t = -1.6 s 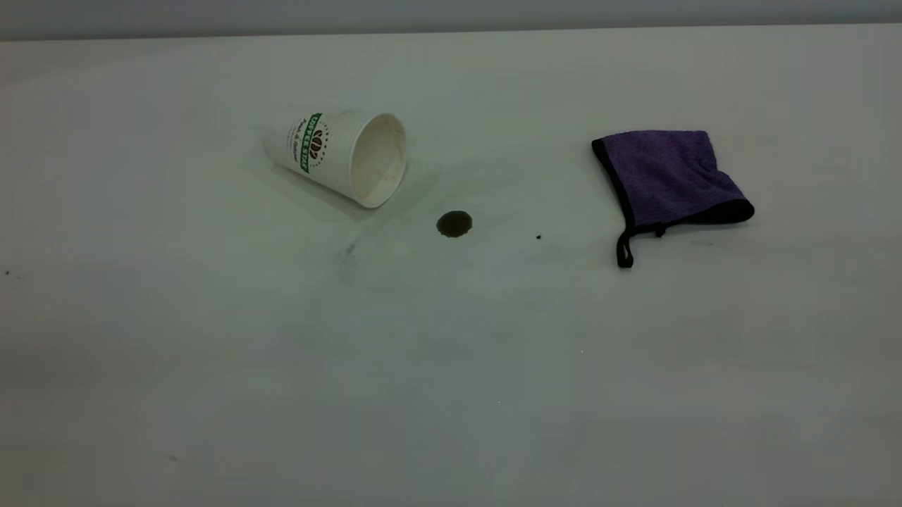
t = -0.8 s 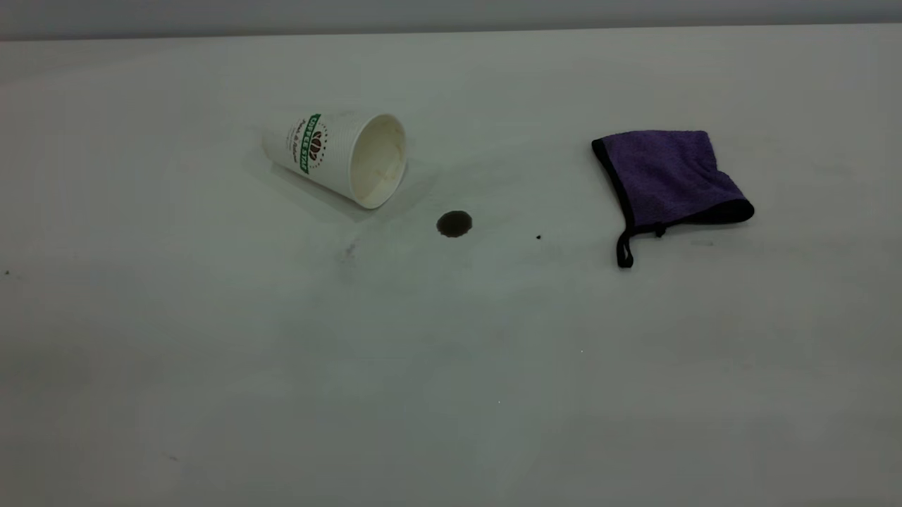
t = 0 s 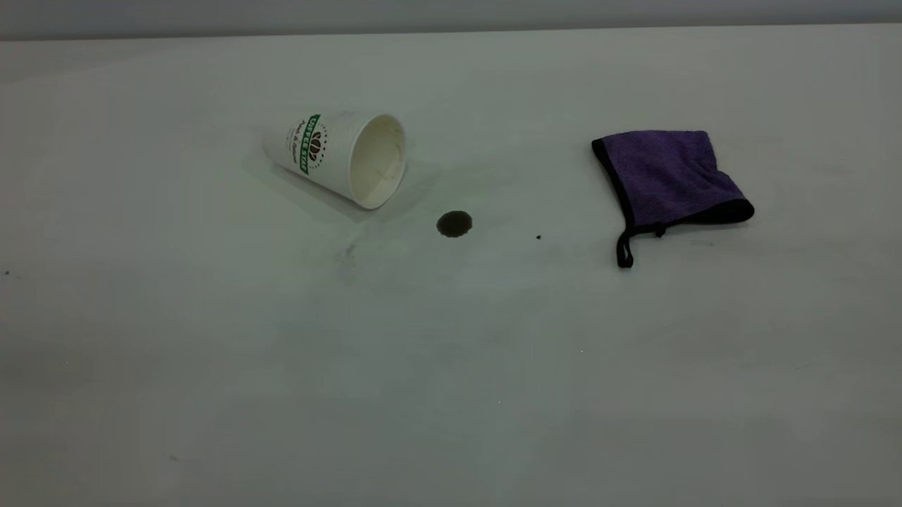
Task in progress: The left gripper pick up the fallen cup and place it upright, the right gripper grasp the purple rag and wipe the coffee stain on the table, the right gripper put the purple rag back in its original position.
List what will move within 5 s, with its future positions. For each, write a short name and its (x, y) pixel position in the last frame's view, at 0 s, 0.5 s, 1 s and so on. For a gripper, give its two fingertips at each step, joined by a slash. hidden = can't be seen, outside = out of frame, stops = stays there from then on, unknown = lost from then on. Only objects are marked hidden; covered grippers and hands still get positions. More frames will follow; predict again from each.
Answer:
white paper cup: (340, 158) (339, 158) (339, 159) (338, 159) (338, 159) (324, 150) (322, 105) (330, 59) (328, 82) (327, 105) (327, 113)
robot's left gripper: outside outside outside outside/(260, 43) (313, 83)/(369, 136) (326, 91)/(359, 138) (313, 15)/(315, 17) (289, 4)/(290, 4) (290, 62)/(293, 63) (279, 68)/(317, 72) outside

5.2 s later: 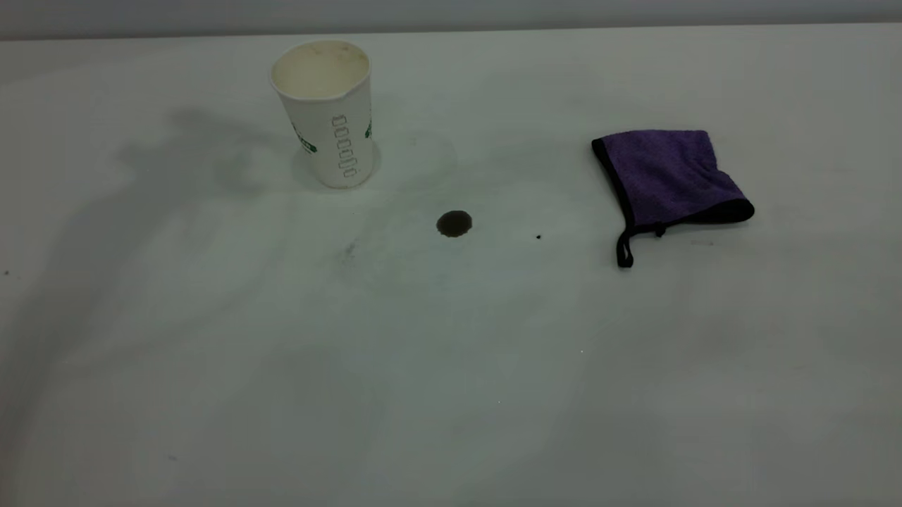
robot's right gripper: outside outside outside outside outside outside outside outside outside (798, 88)/(882, 64) (671, 155)/(730, 130)

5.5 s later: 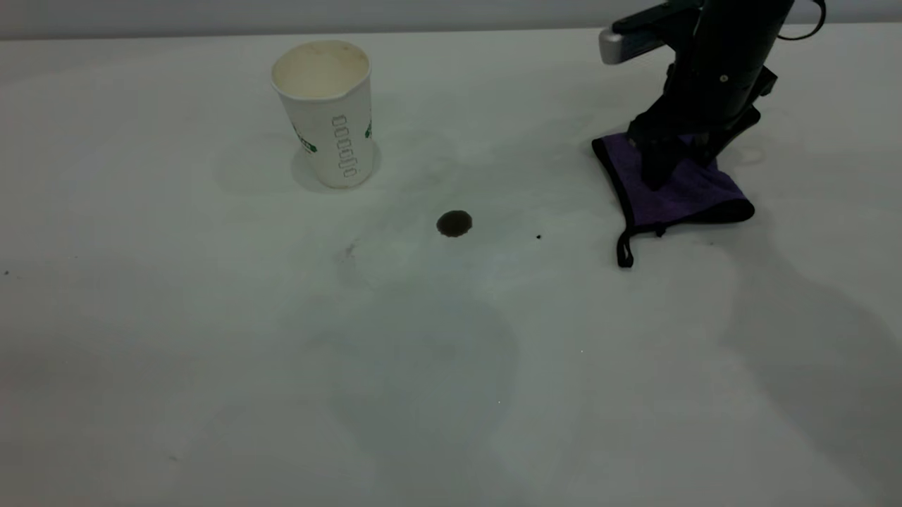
purple rag with black trim: (669, 180) (638, 176) (535, 181) (424, 215) (470, 220) (644, 176) (706, 171) (717, 172) stops
robot's right gripper: (659, 170)/(703, 148) (669, 169)/(677, 166) (523, 117)/(527, 116) (403, 195)/(407, 193) (469, 207)/(473, 205) (659, 168)/(665, 167) (728, 104)/(795, 91) outside outside outside outside

